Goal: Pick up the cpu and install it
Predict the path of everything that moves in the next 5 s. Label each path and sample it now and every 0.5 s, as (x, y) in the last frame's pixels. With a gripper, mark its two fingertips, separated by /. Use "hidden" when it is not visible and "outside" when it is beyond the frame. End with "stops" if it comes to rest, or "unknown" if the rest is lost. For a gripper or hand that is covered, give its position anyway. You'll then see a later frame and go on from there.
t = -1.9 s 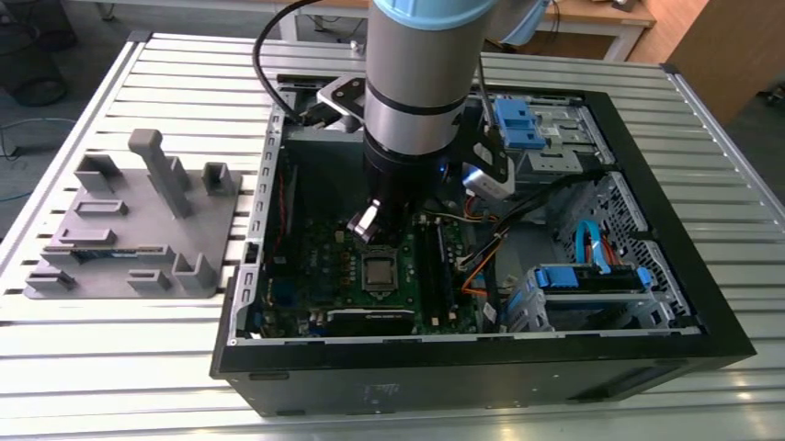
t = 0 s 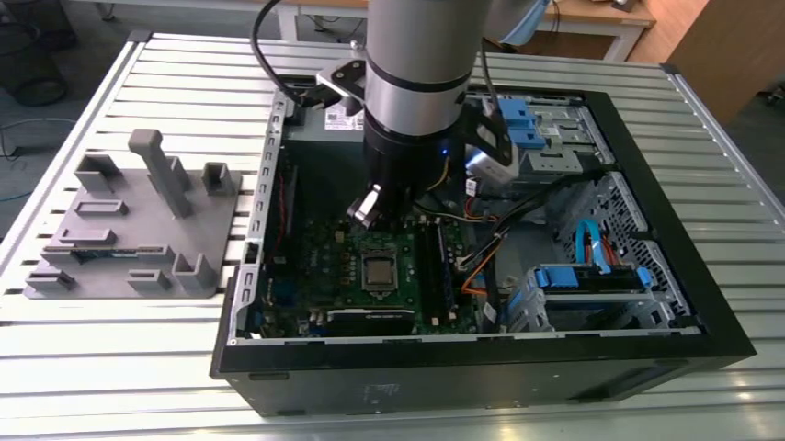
gripper: (398, 235)/(397, 236) (397, 232)/(397, 232) (397, 232)/(397, 232) (397, 232)/(397, 232) (397, 230)/(397, 230) (397, 227)/(397, 227) (397, 223)/(396, 223) (397, 219)/(397, 220) (400, 218)/(400, 218) stops

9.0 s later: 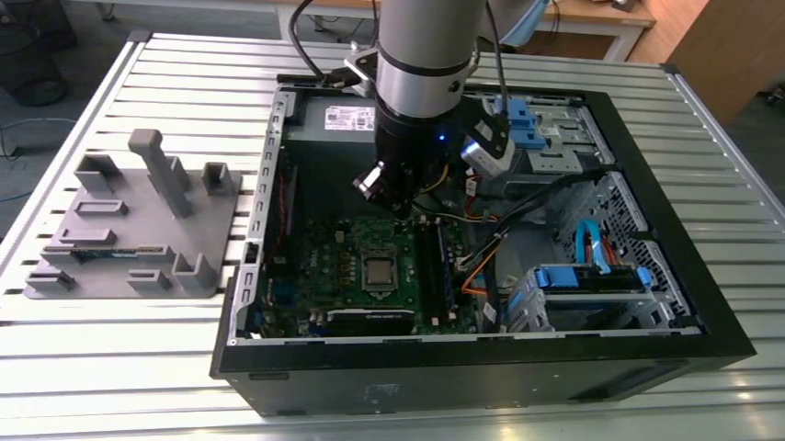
gripper: (405, 219)/(405, 220) (405, 221)/(405, 222) (405, 225)/(405, 225) (405, 227)/(405, 227) (405, 229)/(405, 229) (405, 230)/(405, 231) (405, 234)/(405, 234) (405, 239)/(405, 239) (405, 245)/(405, 245) (405, 250)/(405, 250) (405, 256)/(405, 256)

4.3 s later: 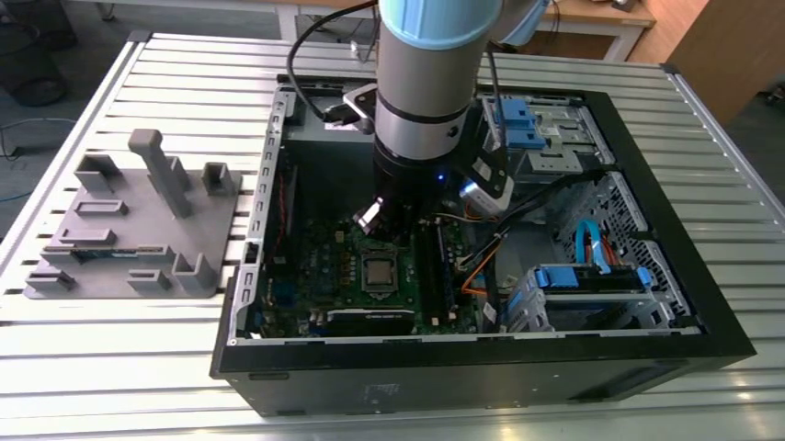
gripper: (405, 248)/(405, 248) (405, 254)/(405, 254) (405, 259)/(405, 259) (405, 263)/(405, 264) stops

